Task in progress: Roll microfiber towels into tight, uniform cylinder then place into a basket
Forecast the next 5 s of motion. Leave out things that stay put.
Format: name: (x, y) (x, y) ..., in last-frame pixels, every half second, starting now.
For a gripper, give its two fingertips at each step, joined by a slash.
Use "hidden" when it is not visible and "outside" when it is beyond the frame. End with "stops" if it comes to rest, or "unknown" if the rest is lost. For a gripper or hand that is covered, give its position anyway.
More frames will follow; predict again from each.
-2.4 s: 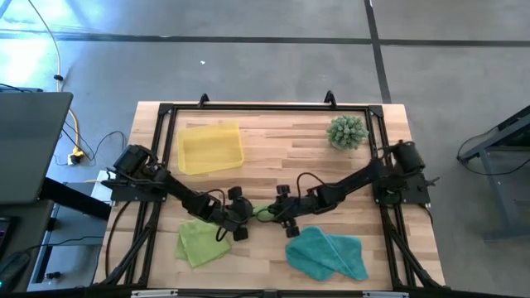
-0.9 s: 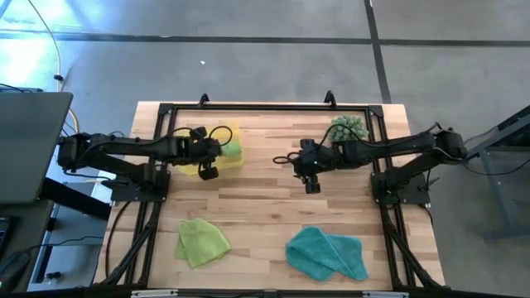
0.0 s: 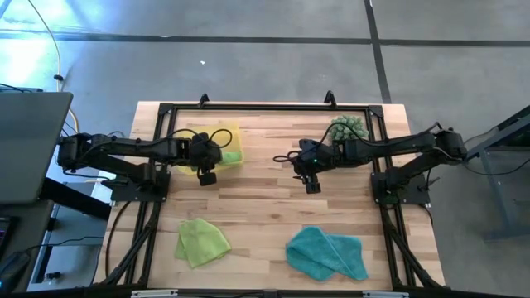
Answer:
teal towel: (325, 254) (325, 254) (325, 254) (325, 254) (325, 254) (325, 254) (324, 252) (309, 225) (297, 203) stops
robot's left gripper: (217, 159)/(217, 161) (216, 158)/(218, 165) (213, 159)/(215, 168) (240, 157)/(242, 165) (266, 178)/(266, 187) (271, 192)/(270, 202) stops
robot's right gripper: (293, 177)/(292, 165) (293, 177)/(292, 165) (294, 177)/(292, 165) (308, 192)/(307, 180) (325, 231)/(329, 224) (323, 253)/(326, 246) (321, 262)/(325, 253) (295, 207)/(298, 197) (304, 218)/(306, 207) (328, 222)/(333, 212) (334, 223)/(337, 212)

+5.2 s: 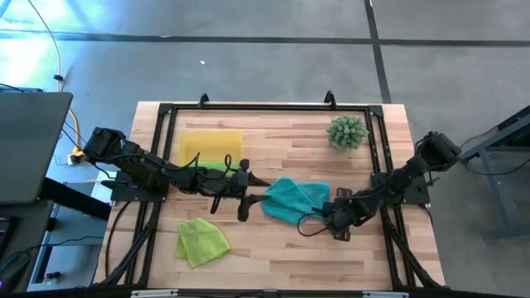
teal towel: (295, 200) (295, 200) (295, 200) (295, 200) (296, 200) (295, 201) (290, 202) (280, 204) (268, 207) (276, 203) (272, 192)
robot's left gripper: (271, 187)/(271, 197) (271, 187)/(271, 197) (271, 187)/(271, 197) (271, 187)/(271, 197) (271, 187)/(271, 197) (271, 187)/(271, 197) (272, 187)/(271, 198) (273, 189)/(272, 201) (274, 189)/(272, 200) (272, 201)/(268, 212) (271, 198)/(268, 209)
robot's right gripper: (333, 223)/(334, 212) (335, 222)/(336, 210) (331, 224)/(331, 212) (330, 224)/(331, 214) (331, 222)/(331, 216) (330, 219)/(330, 219) (313, 199)/(313, 199) (287, 182)/(287, 182) (279, 183)/(279, 183) (277, 170)/(277, 170) (274, 168)/(274, 168)

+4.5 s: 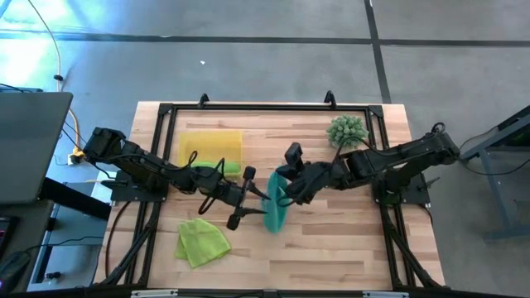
teal towel: (276, 203) (272, 192) (269, 189) (267, 188) (260, 187) stops
robot's left gripper: (272, 201)/(268, 212) (271, 198)/(268, 209) (264, 199)/(263, 209) (258, 200)/(258, 200) (233, 179)/(233, 180) stops
robot's right gripper: (277, 170)/(277, 170) (274, 168)/(274, 168) (273, 162)/(273, 162) (273, 163)/(273, 163) (280, 167)/(280, 166) (287, 172)/(287, 172) (286, 174)/(286, 174) (277, 200)/(278, 194) (273, 214)/(272, 206) (276, 208)/(276, 201) (275, 198)/(275, 191)

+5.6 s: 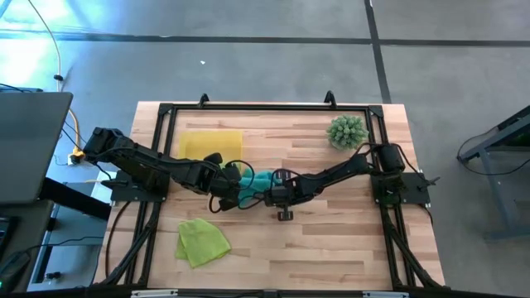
teal towel: (257, 187) (257, 187) (266, 180) (276, 176) (280, 175) (281, 172) (282, 178) (282, 186) (282, 163) (288, 161) (292, 173)
robot's left gripper: (233, 180)/(233, 180) (234, 183)/(234, 183) (247, 172)/(247, 172) (257, 149)/(257, 149) (258, 139)/(258, 139) (258, 143)/(258, 143) (250, 213)/(250, 213) (250, 219)/(250, 219) (252, 145)/(252, 145) (262, 155)/(262, 155) (261, 160)/(261, 160)
robot's right gripper: (276, 196)/(276, 192) (283, 193)/(283, 193) (294, 181)/(294, 181) (308, 166)/(308, 166) (317, 135)/(317, 135) (317, 149)/(317, 149) (315, 209)/(315, 209) (313, 212)/(313, 212) (315, 144)/(315, 144) (319, 137)/(319, 137) (316, 150)/(316, 150)

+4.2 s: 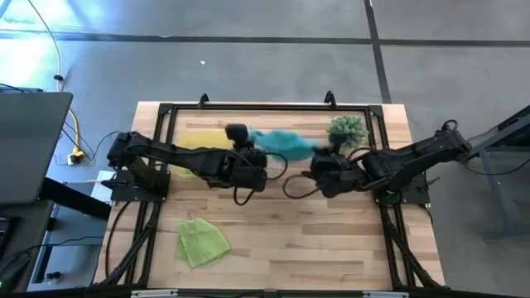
teal towel: (282, 145) (292, 172) (292, 173) (291, 137) (281, 176) (276, 200) stops
robot's left gripper: (255, 138)/(255, 138) (262, 161)/(262, 161) (261, 156)/(261, 156) (256, 131)/(256, 131) (255, 196)/(255, 196) (249, 231)/(249, 231) (240, 209)/(240, 209) (244, 202)/(244, 202) (244, 194)/(244, 194) (244, 190)/(244, 190) (245, 189)/(245, 189)
robot's right gripper: (313, 147)/(313, 147) (312, 161)/(312, 161) (317, 147)/(317, 147) (324, 127)/(324, 127) (315, 191)/(315, 191) (314, 223)/(314, 223) (304, 199)/(304, 199) (300, 195)/(300, 195) (299, 187)/(299, 187) (299, 181)/(299, 181) (301, 181)/(301, 174)

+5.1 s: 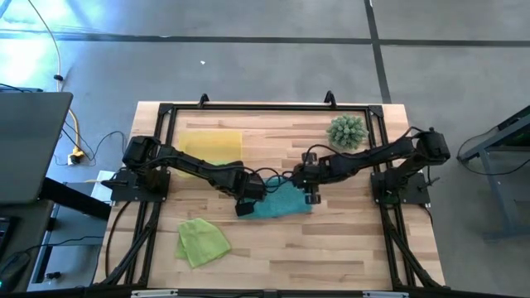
teal towel: (274, 198) (274, 198) (273, 198) (272, 199) (272, 198) (272, 197) (278, 190) (283, 187) (283, 190) (281, 194) (280, 198)
robot's left gripper: (245, 189)/(245, 189) (244, 191)/(244, 191) (244, 192)/(244, 194) (236, 186)/(237, 191) (248, 204)/(247, 209) (244, 209)/(244, 214) (255, 213)/(254, 217) (264, 193)/(264, 198) (261, 208)/(261, 212) (269, 217)/(268, 222) (270, 213)/(269, 218)
robot's right gripper: (300, 185)/(300, 177) (298, 194)/(298, 187) (299, 195)/(299, 188) (299, 194)/(299, 187) (298, 199)/(301, 194) (298, 196)/(301, 191) (299, 166)/(302, 160) (283, 184)/(288, 179) (292, 181)/(296, 175) (285, 190)/(289, 184) (281, 222)/(284, 216)

